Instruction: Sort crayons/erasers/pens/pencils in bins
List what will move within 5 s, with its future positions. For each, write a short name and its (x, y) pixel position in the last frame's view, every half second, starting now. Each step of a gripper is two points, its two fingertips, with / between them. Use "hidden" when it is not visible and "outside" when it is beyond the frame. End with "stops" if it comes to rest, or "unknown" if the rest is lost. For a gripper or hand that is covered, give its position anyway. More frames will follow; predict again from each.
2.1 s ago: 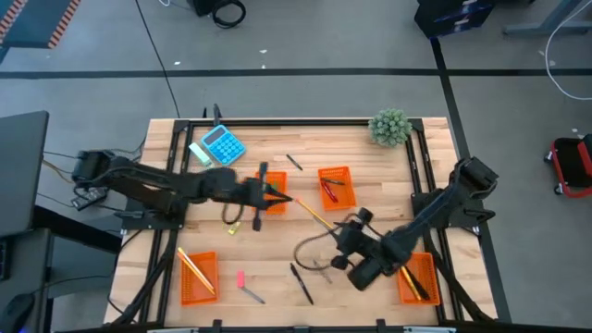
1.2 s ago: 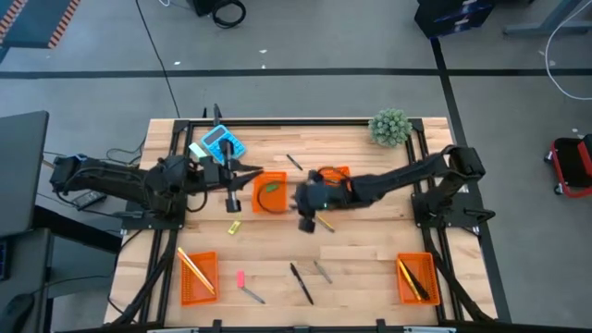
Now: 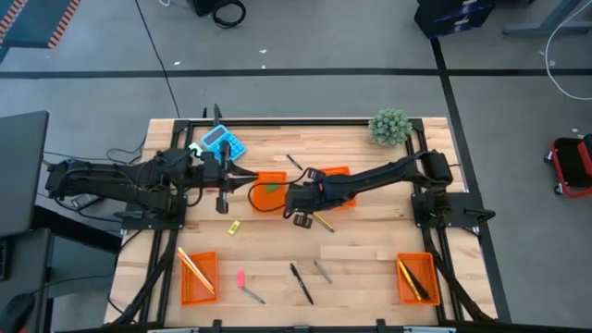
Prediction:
robot's left gripper: (258, 174)/(258, 177) (258, 177)/(258, 180) (259, 178)/(258, 180) (259, 178)/(259, 180) (259, 178)/(259, 179) (259, 178)/(259, 180) (259, 181)/(259, 183) (257, 194)/(257, 196) (255, 204)/(255, 206) stops
robot's right gripper: (300, 202)/(302, 195) (300, 206)/(303, 199) (304, 205)/(306, 198) (301, 209)/(303, 202) (325, 233)/(326, 225) (330, 247)/(331, 239) (326, 273)/(325, 264) (317, 290)/(318, 281) (323, 278)/(327, 270) (324, 286)/(328, 278) (326, 284)/(330, 276)

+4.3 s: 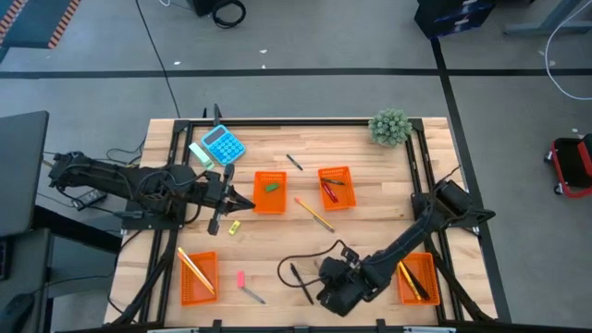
robot's right gripper: (323, 282)/(327, 273) (326, 287)/(330, 279) (326, 280)/(329, 272) (329, 278)/(331, 269) (333, 277)/(335, 268) (332, 273)/(333, 269) (331, 267)/(331, 266) (341, 231)/(341, 230) (346, 198)/(347, 197) (342, 197)/(343, 196) (341, 195)/(343, 193)

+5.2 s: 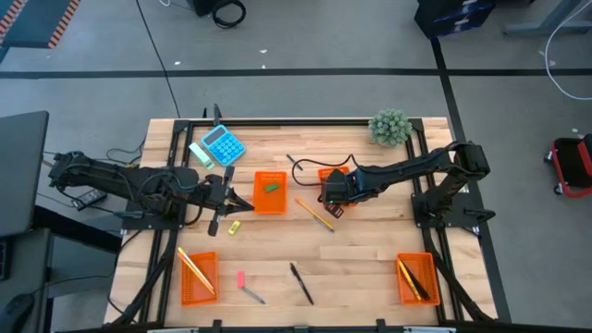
light gray crayon: (324, 225) (324, 225) (324, 225) (324, 225) (324, 225) (324, 225) hidden hidden (322, 229) (325, 235) (319, 237)
robot's right gripper: (341, 193)/(343, 191) (327, 205)/(329, 202) (332, 233)/(334, 230) (331, 232)/(335, 227) (324, 231)/(328, 225) (323, 228)/(327, 221) (325, 223)/(330, 217) (324, 229)/(328, 223) (324, 231)/(328, 225) (329, 244)/(332, 237) (332, 248)/(336, 241)

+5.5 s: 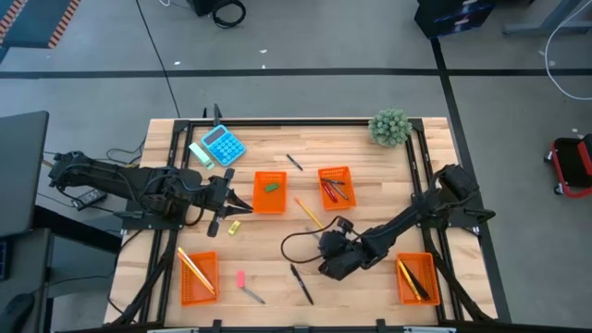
light gray crayon: (315, 236) (315, 236) (315, 236) (315, 236) (313, 236) (310, 237) (313, 223) (325, 198) (335, 191) (337, 190) hidden
robot's right gripper: (319, 247)/(322, 240) (316, 239)/(319, 232) (320, 242)/(322, 235) (322, 242)/(325, 236) (323, 239)/(323, 238) (317, 241)/(317, 240) (320, 222)/(321, 220) (331, 199)/(332, 197) (342, 196)/(343, 194) stops

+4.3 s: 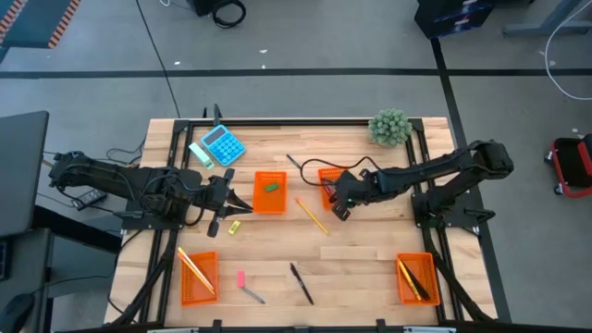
robot's right gripper: (341, 196)/(342, 194) (341, 193)/(342, 192) (339, 194)/(342, 191) (317, 182)/(320, 177) (296, 160)/(298, 156) (299, 165)/(301, 161) (297, 167)/(299, 164) (299, 164)/(300, 163) (308, 159)/(309, 157) (337, 185)/(339, 183) (335, 192)/(336, 190)

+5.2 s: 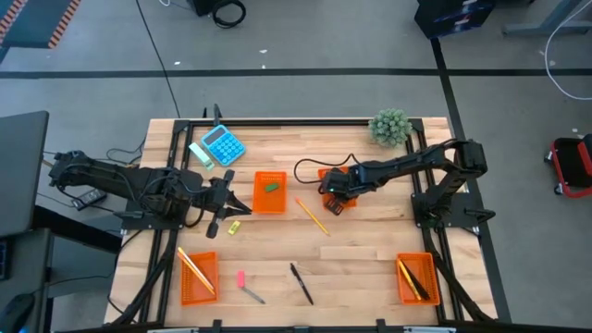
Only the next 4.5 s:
robot's left gripper: (252, 211)/(251, 213) (252, 211)/(251, 213) (252, 211)/(251, 214) (251, 225)/(249, 228) (248, 255)/(246, 259) (243, 287)/(240, 290) (246, 290)/(242, 295) (248, 288)/(243, 293) (249, 285)/(248, 287) (257, 279)/(256, 279)
robot's right gripper: (338, 194)/(339, 192) (338, 195)/(339, 193) (329, 194)/(332, 190) (339, 235)/(342, 229) (346, 246)/(349, 240) stops

